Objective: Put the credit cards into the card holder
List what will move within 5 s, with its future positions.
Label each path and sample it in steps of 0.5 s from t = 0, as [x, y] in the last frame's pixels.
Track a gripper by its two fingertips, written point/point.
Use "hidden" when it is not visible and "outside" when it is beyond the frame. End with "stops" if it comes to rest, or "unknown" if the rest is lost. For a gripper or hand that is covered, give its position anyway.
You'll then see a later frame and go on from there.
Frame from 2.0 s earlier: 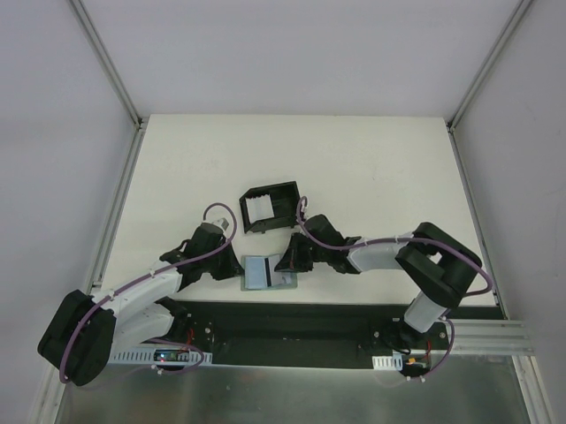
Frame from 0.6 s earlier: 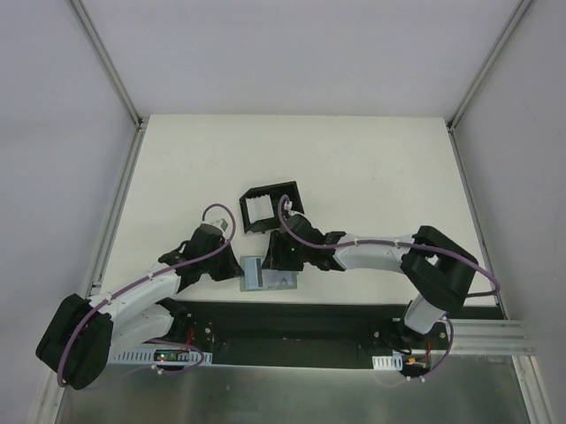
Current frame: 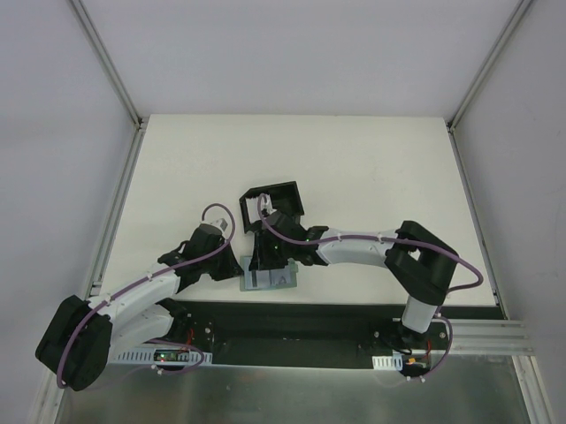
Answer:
robot's right gripper: [250, 268]/[258, 267] [257, 271]/[269, 270] [257, 274]/[265, 273] [257, 274]/[264, 273] [262, 241]/[278, 239] [266, 207]/[286, 205] [284, 206]/[303, 205] [272, 203]/[293, 201] [266, 208]/[286, 206] [267, 208]/[277, 207] [270, 207]/[274, 207]

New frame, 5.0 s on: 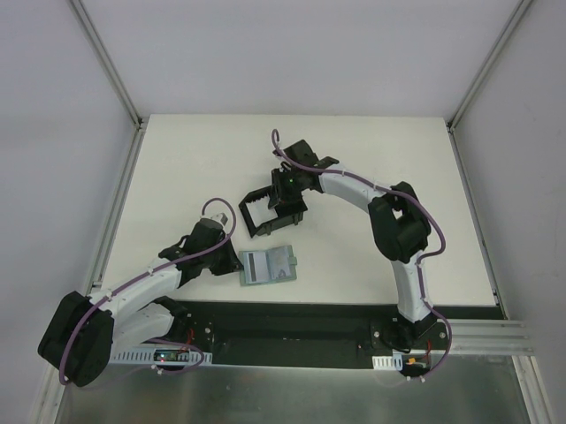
white card with black stripe: [272, 206] [276, 205] [279, 203] [284, 198] [269, 233] [258, 249] [254, 254] [254, 257] [257, 268] [258, 269] [259, 258]
robot's right gripper: [270, 207]/[273, 207] [272, 204]/[273, 204] [279, 205]/[279, 205] [286, 193]/[286, 193] [271, 238]/[271, 238] [252, 250]/[252, 250] [252, 252]/[252, 252] [254, 252]/[254, 252] [255, 252]/[255, 252] [257, 251]/[257, 251] [248, 253]/[248, 253]

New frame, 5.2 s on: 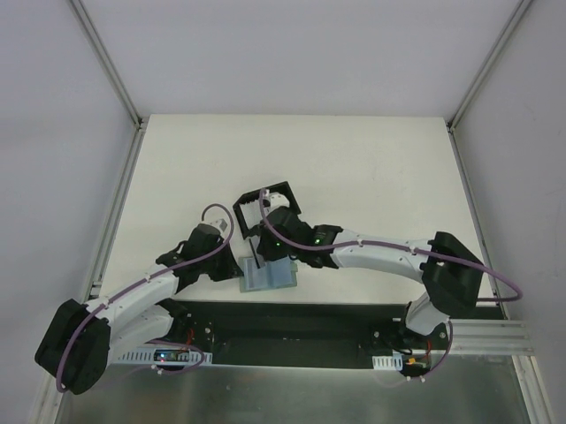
white card with black stripe: [260, 253] [271, 264] [274, 266] [275, 267] [275, 269] [273, 271] [271, 271] [267, 272] [261, 272] stops
robot's right gripper: [258, 250]/[258, 250] [271, 260]/[271, 260] [277, 264]/[277, 264] [275, 266]/[275, 266] [275, 265]/[275, 265] [272, 267]/[272, 267] [272, 268]/[272, 268] [267, 270]/[269, 271] [261, 268]/[270, 269] stops

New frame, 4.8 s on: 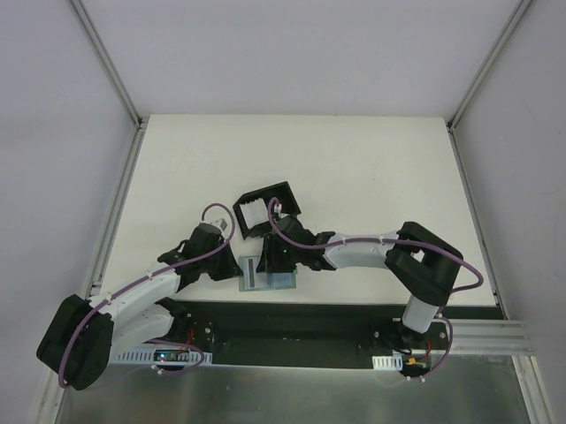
black card tray: [266, 210] [266, 210] [266, 210] [266, 210] [266, 210] [266, 210] [264, 211] [261, 212] [256, 213] stops
robot's right gripper: [258, 270]/[267, 270] [256, 271]/[264, 270] [256, 218]/[273, 216] [256, 207]/[275, 205] [253, 209]/[273, 208] [252, 212]/[268, 212] [257, 209]/[266, 210] [261, 209]/[263, 209] stops

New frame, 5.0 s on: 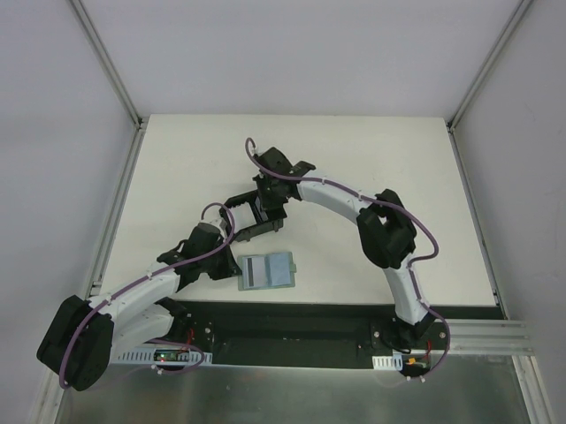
white card with black stripe: [263, 208] [263, 209] [261, 209] [266, 202] [276, 215] [291, 253] [290, 261] [293, 261] [292, 264] [292, 264] [280, 267]
robot's right gripper: [263, 209]/[263, 209] [264, 213]/[265, 213] [261, 214]/[261, 214] [266, 208]/[266, 208] [282, 204]/[282, 204] [293, 250]/[293, 250] [290, 259]/[290, 259] [293, 258]/[293, 258] [294, 261]/[294, 261] [293, 261]/[293, 261] [279, 264]/[279, 264]

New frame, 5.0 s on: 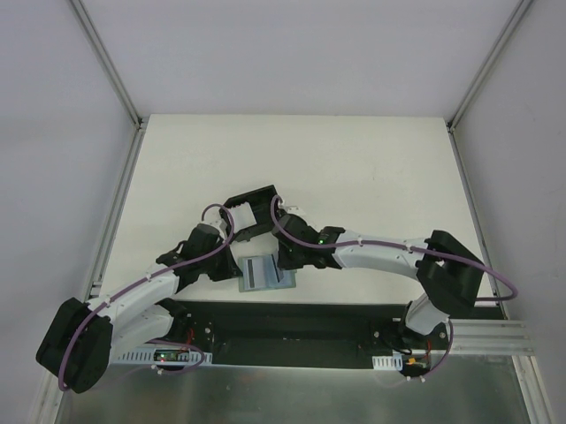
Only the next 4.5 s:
white card with black stripe: [280, 267] [273, 262] [273, 251] [293, 264] [289, 266] [288, 266] [286, 267] [278, 269] [264, 270] [256, 269]
robot's right gripper: [279, 264]/[279, 264] [261, 262]/[261, 262] [274, 248]/[274, 248] [294, 263]/[294, 263] [288, 263]/[288, 263] [289, 260]/[289, 260] [288, 262]/[288, 262] [282, 265]/[282, 265] [266, 267]/[266, 267] [257, 265]/[257, 265]

